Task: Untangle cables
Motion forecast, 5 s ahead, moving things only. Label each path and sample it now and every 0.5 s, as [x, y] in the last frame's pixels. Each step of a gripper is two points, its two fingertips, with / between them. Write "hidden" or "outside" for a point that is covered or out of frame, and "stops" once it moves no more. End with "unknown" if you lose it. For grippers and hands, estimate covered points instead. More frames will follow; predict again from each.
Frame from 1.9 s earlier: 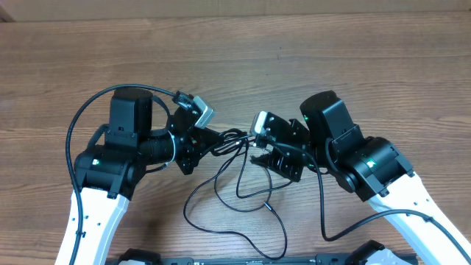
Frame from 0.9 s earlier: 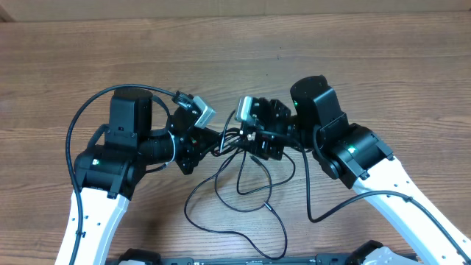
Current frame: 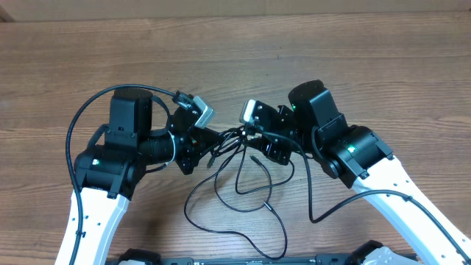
robot's left gripper: [221, 138]/[221, 139] [221, 138]/[221, 139] [224, 138]/[224, 138] [220, 136]/[220, 136] [214, 132]/[214, 132] [215, 131]/[216, 131] [221, 131]/[221, 131] stops
robot's right gripper: [245, 142]/[249, 129] [240, 144]/[243, 129] [239, 142]/[241, 132] [244, 147]/[245, 143] [240, 159]/[247, 129] [234, 159]/[242, 117] [234, 150]/[237, 134] [232, 155]/[237, 128] [229, 158]/[236, 118] [227, 154]/[233, 118] [230, 135]/[230, 135]

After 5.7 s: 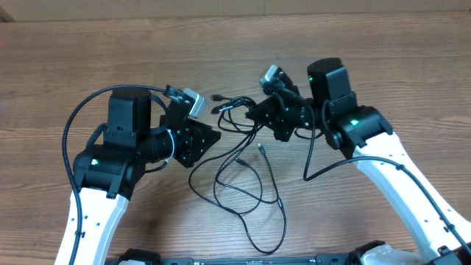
tangled black cables: [242, 166] [240, 166] [238, 166] [237, 166] [237, 165] [236, 164] [236, 161] [236, 158] stops
robot's left gripper: [212, 131]/[219, 135] [210, 128]/[218, 133] [209, 123]/[221, 129] [215, 123]/[222, 126] [221, 120]/[233, 128] [229, 124]/[229, 124] [229, 125]/[229, 125] [229, 125]/[229, 125] [219, 129]/[220, 129] [221, 127]/[222, 127] [223, 127]/[223, 127]
robot's right gripper: [249, 114]/[249, 114] [245, 113]/[245, 113] [242, 118]/[242, 118] [242, 119]/[242, 119] [242, 122]/[242, 122] [242, 122]/[242, 122] [250, 122]/[255, 114] [254, 120]/[263, 110] [252, 126]/[260, 113] [246, 131]/[249, 116] [242, 119]/[246, 102]

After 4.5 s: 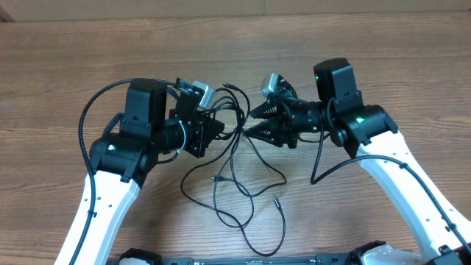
robot's left gripper: [221, 127]/[222, 127] [223, 127]/[223, 127] [226, 126]/[226, 126] [226, 124]/[227, 124] [226, 125]/[226, 125] [226, 125]/[226, 125] [225, 126]/[226, 126] [214, 124]/[214, 124] [211, 124]/[211, 124] stops
robot's right gripper: [246, 131]/[249, 116] [242, 119]/[246, 102] [243, 116]/[246, 103] [242, 113]/[243, 108] [240, 112]/[242, 104] [242, 107]/[242, 107] [242, 109]/[242, 109] [245, 120]/[245, 120] [249, 133]/[249, 133] [253, 143]/[253, 143] [254, 146]/[254, 145]

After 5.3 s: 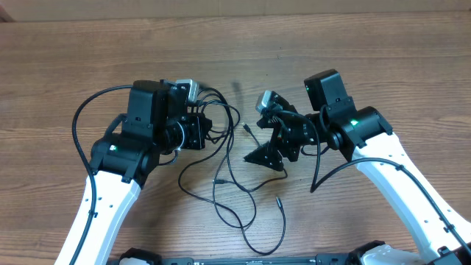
robot's left gripper: [209, 124]/[209, 124] [208, 124]/[209, 124] [214, 124]/[214, 124] [217, 125]/[217, 125] [217, 124]/[217, 124] [216, 125]/[216, 125] [215, 126]/[215, 126] [214, 126]/[214, 126] [215, 126]/[215, 126] [221, 129]/[221, 129] [225, 129]/[225, 129]
robot's right gripper: [248, 158]/[257, 126] [244, 142]/[251, 113] [241, 126]/[248, 101] [241, 119]/[244, 107] [241, 116]/[241, 116] [247, 133]/[247, 133] [255, 147]/[255, 147] [251, 162]/[262, 134] [246, 159]/[255, 128] [237, 142]/[247, 112] [239, 132]/[241, 126]

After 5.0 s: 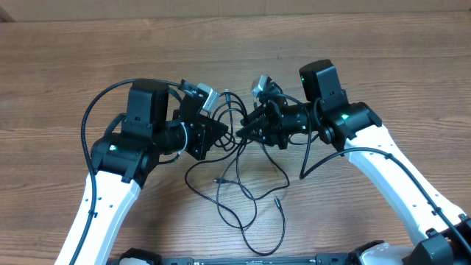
tangled black cables: [236, 161] [240, 156] [245, 148] [249, 122] [252, 84] [265, 85] [260, 99] [255, 113] [252, 123] stops
robot's left gripper: [225, 129]/[225, 129] [212, 133]/[212, 133] [173, 129]/[211, 131] [182, 122]/[218, 126] [184, 124]/[219, 128] stops
robot's right gripper: [239, 132]/[241, 126] [241, 130]/[241, 130] [242, 112]/[242, 112] [261, 58]/[261, 58] [275, 17]/[275, 17] [283, 16]/[283, 16] [275, 11]/[275, 11] [267, 37]/[282, 45] [266, 63]/[294, 73] [276, 84]/[307, 94] [272, 101]/[302, 109]

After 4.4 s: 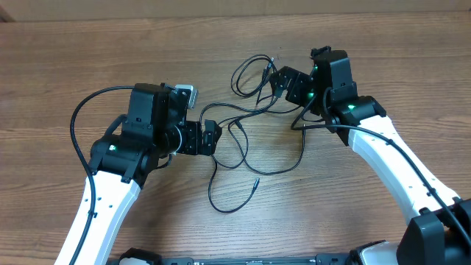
tangled black cables: [252, 121] [252, 121] [252, 121] [252, 121] [252, 121] [252, 121] [252, 121] [249, 120] [246, 122] [246, 130] [249, 136]
robot's right gripper: [274, 81]/[304, 92] [273, 100]/[303, 108] [272, 101]/[302, 108] [259, 101]/[287, 103] [276, 115]/[308, 112] [283, 111]/[316, 109] [281, 108]/[306, 106] [287, 113]/[287, 113] [269, 102]/[269, 102] [276, 85]/[276, 85] [291, 72]/[291, 71]

